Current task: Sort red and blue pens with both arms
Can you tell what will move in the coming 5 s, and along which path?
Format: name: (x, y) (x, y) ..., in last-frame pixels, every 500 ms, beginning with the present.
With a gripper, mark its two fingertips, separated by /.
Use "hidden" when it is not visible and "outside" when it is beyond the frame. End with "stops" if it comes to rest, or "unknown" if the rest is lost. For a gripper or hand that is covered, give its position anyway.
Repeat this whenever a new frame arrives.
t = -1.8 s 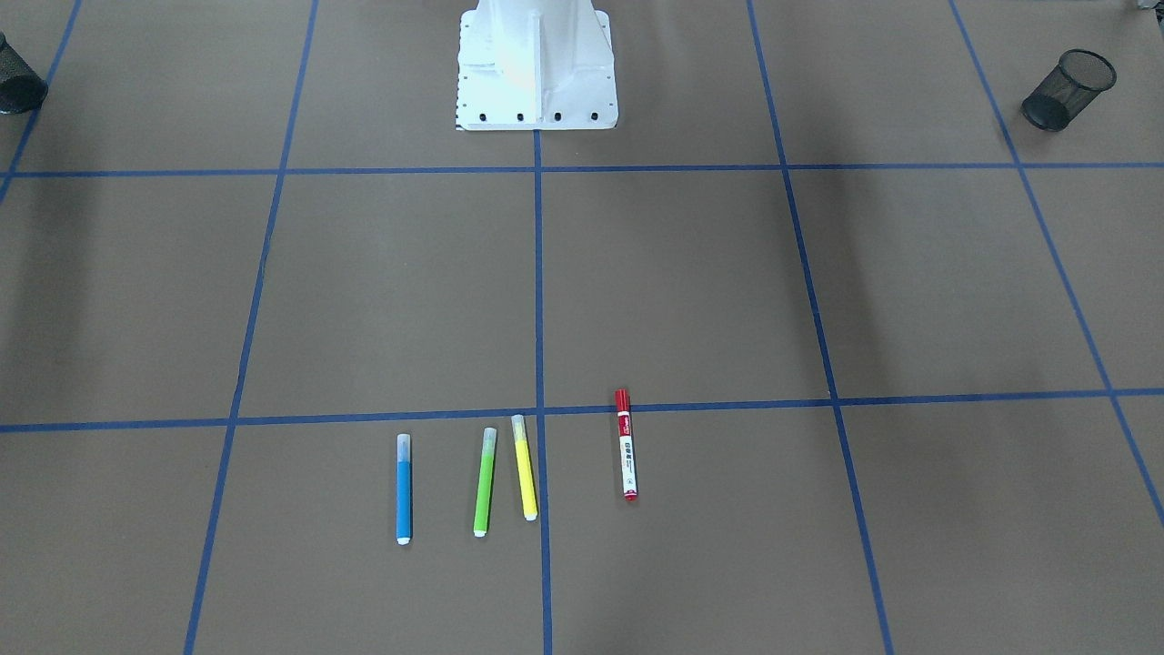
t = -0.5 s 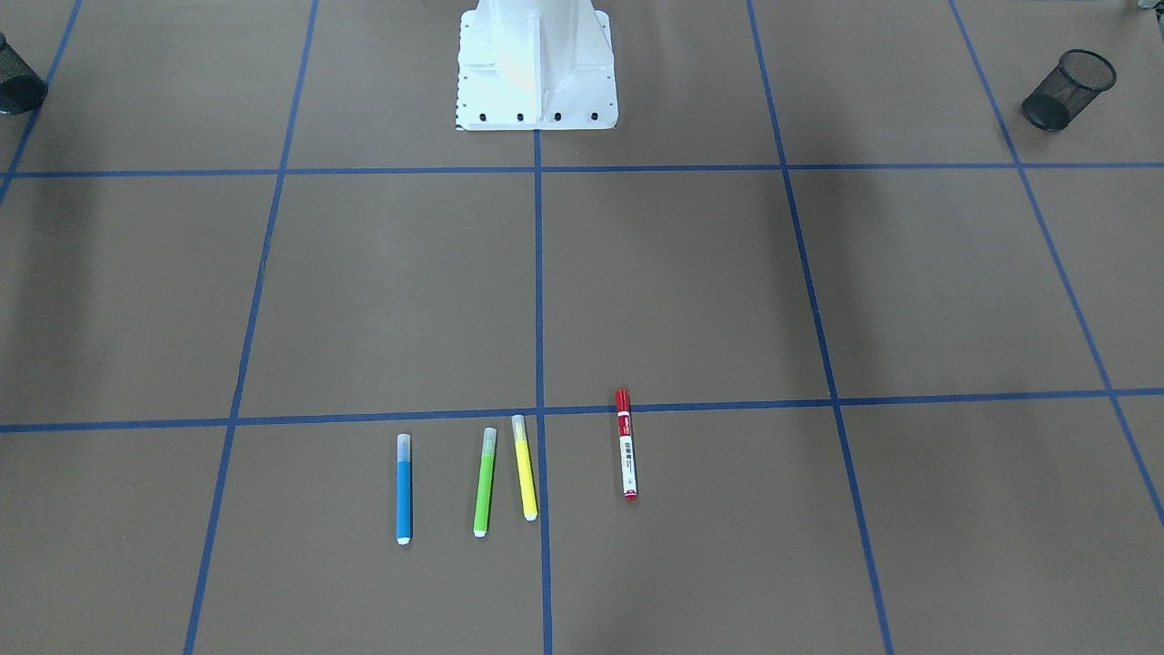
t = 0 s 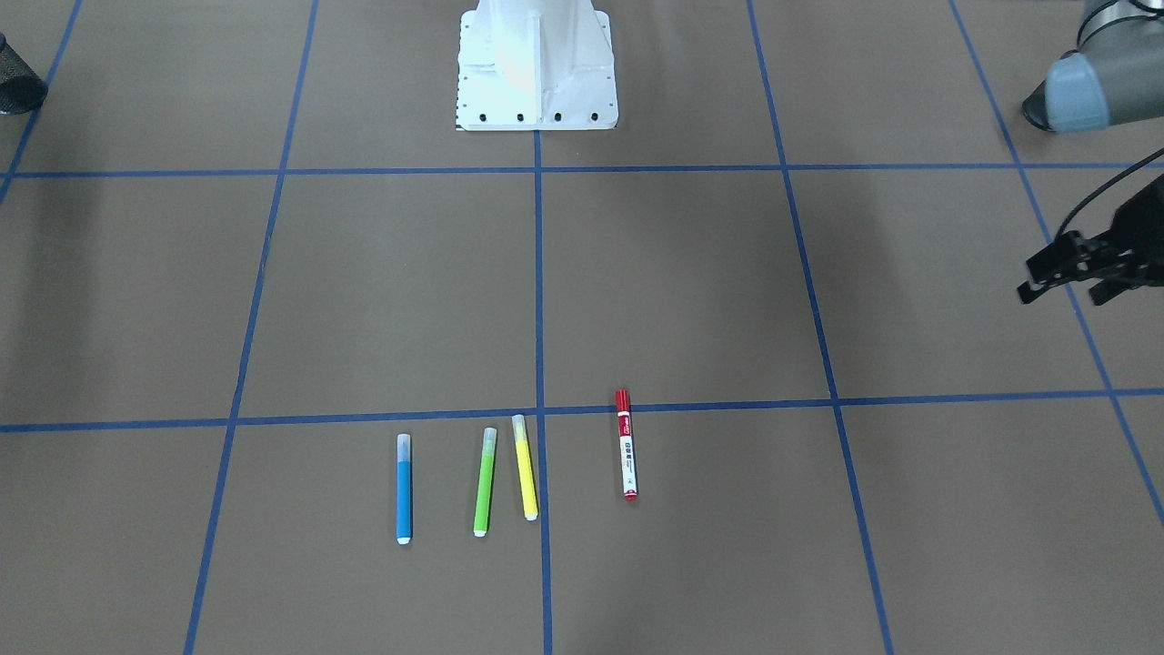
robot's left gripper: (1093, 298)/(1026, 295) (887, 384)/(818, 372) (808, 425)/(737, 412) (707, 429)/(638, 419) (666, 422)/(605, 414) (657, 422)/(605, 415) (648, 420)/(606, 414) (634, 415)/(602, 411) (633, 416)/(605, 413) (624, 415)/(613, 414) (633, 409)/(621, 409)
robot's right gripper: outside outside outside (15, 311)/outside (59, 322)/outside (66, 325)/outside (72, 326)/outside (72, 326)/outside (73, 326)/outside (76, 323)/outside (97, 341)/(12, 351)

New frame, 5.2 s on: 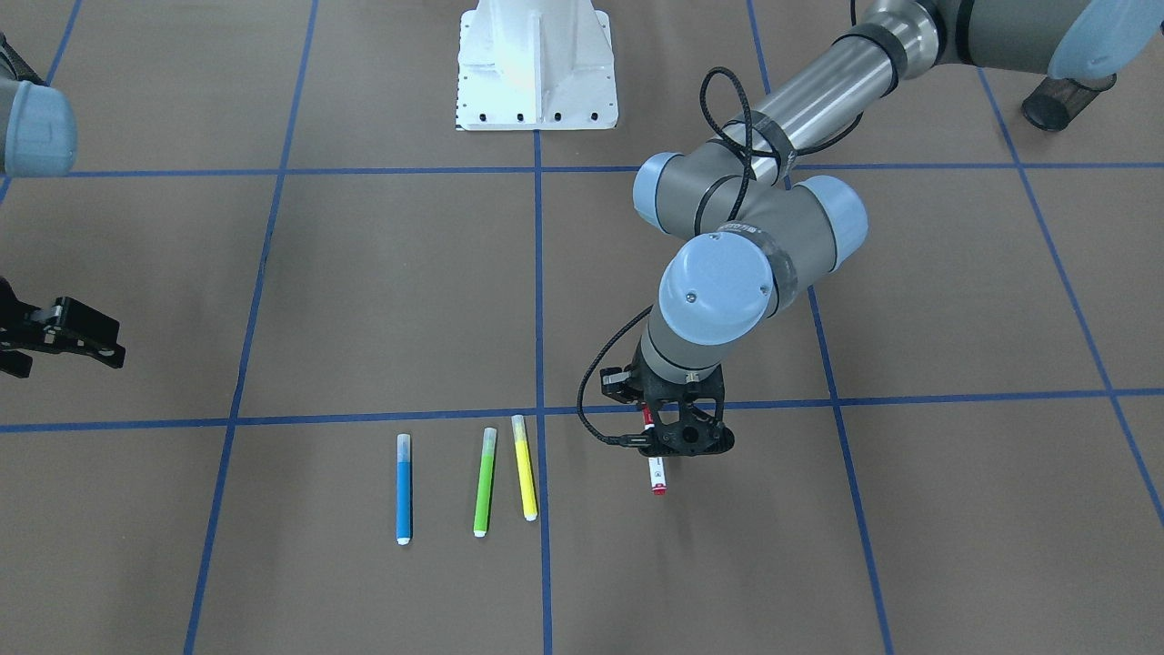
red and white marker: (653, 435) (784, 432) (909, 421) (1034, 410) (1102, 404) hidden hidden hidden hidden hidden hidden
robot's left gripper: (654, 402)/(642, 402) (768, 392)/(755, 395) (892, 365)/(878, 369) (1040, 352)/(1024, 355) (1096, 348)/(1078, 351) (1150, 333)/(1132, 336) (1162, 315)/(1145, 318) outside/(1149, 295) outside/(1149, 292) outside/(1162, 284) outside
robot's right gripper: (122, 363)/(37, 373) (206, 452)/(127, 458) (295, 482)/(218, 486) (373, 483)/(303, 482) (414, 473)/(351, 473) (423, 462)/(368, 463) (424, 455)/(376, 457) (416, 456)/(380, 458) (414, 455)/(387, 457) (409, 454)/(397, 455) (405, 462)/(393, 463)

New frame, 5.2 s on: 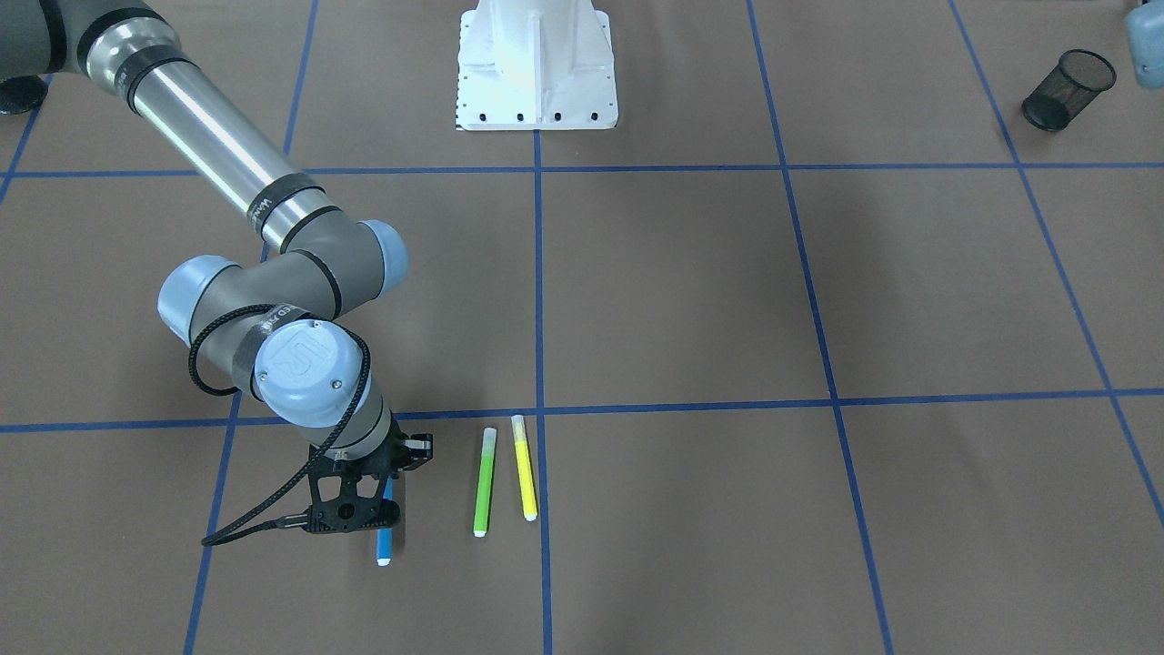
red and white marker: hidden hidden hidden hidden (1149, 40) (1137, 36) (1123, 31) (1110, 29) (1105, 38) (1093, 53) (1075, 74)
blue pen: (386, 508) (312, 527) (239, 546) (166, 558) (91, 550) hidden hidden hidden hidden hidden hidden
robot's left gripper: outside outside outside (1156, 57)/(1148, 63) (1136, 19)/(1132, 26) (1116, 5)/(1114, 13) (1109, 5)/(1107, 13) (1097, 9)/(1096, 16) (1091, 18)/(1091, 26) (1093, 16)/(1095, 40) (1111, 17)/(1117, 57)
robot's right gripper: (395, 471)/(382, 472) (346, 502)/(331, 503) (261, 509)/(245, 512) (178, 509)/(161, 513) (105, 500)/(87, 505) outside outside outside outside outside outside

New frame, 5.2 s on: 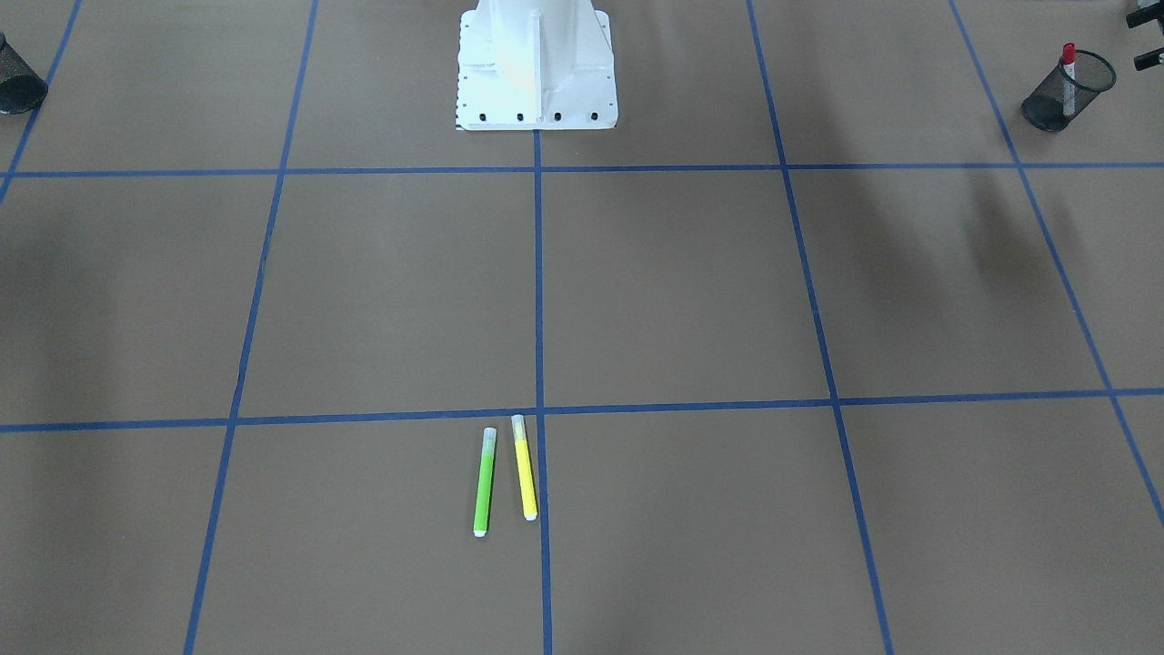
robot's left gripper: (1125, 26)/(1132, 65) outside outside outside outside outside outside outside stops

